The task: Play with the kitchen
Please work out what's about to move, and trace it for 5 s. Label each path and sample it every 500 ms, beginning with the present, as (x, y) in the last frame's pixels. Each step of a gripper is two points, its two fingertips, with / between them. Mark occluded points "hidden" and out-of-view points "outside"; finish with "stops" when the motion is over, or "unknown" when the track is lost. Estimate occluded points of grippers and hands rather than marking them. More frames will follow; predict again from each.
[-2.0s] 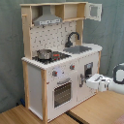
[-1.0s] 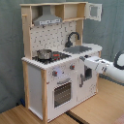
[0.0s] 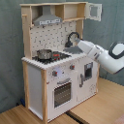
white robot gripper: (76, 39)/(78, 39) (79, 28)/(81, 29) (85, 17)/(86, 19) (92, 9)/(93, 11) (98, 6)/(99, 8) (104, 2)/(105, 5) (110, 0)/(110, 1) outside outside outside outside

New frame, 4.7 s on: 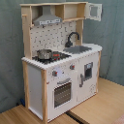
white robot gripper: outside outside outside outside outside (122, 9)/(122, 10) (122, 9)/(122, 10) outside outside (120, 9)/(120, 11) (117, 10)/(117, 12)

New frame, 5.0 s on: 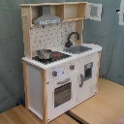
white toy microwave door: (94, 12) (94, 12) (94, 12) (94, 12) (91, 12) (87, 12) (83, 12) (80, 12) (78, 12) (77, 12) (76, 12)
white robot gripper: (117, 10)/(117, 12) (113, 11)/(113, 13) (108, 11)/(108, 13) (102, 11)/(102, 13) (94, 13)/(94, 15) (88, 12)/(88, 14) (83, 12)/(83, 14) (79, 12)/(79, 14) (76, 12)/(76, 14) (73, 13)/(73, 14) (70, 12)/(70, 14)

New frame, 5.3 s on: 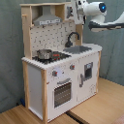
white robot gripper: (69, 12)/(69, 14) (69, 9)/(70, 14) (70, 8)/(70, 15) (70, 6)/(72, 17) (71, 6)/(74, 18) (72, 8)/(76, 20) (73, 9)/(77, 21) (74, 14)/(78, 25) (71, 21)/(76, 29) (68, 31)/(73, 34) (66, 42)/(72, 42)

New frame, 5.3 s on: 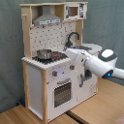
white robot gripper: (65, 49)/(72, 48) (64, 61)/(74, 59) (63, 75)/(73, 72) (60, 74)/(70, 71) (57, 72)/(67, 69) (53, 74)/(63, 70) (51, 74)/(60, 71) (51, 74)/(58, 71) (52, 73)/(57, 73) (53, 73)/(57, 74) (53, 72)/(57, 74)

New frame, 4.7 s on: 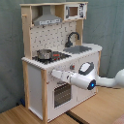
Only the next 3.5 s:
white robot gripper: (53, 72)/(57, 74) (53, 71)/(57, 75) (53, 71)/(57, 75) (54, 70)/(56, 75) (54, 70)/(56, 76) (55, 70)/(57, 77) (55, 69)/(57, 77) (55, 69)/(57, 78)

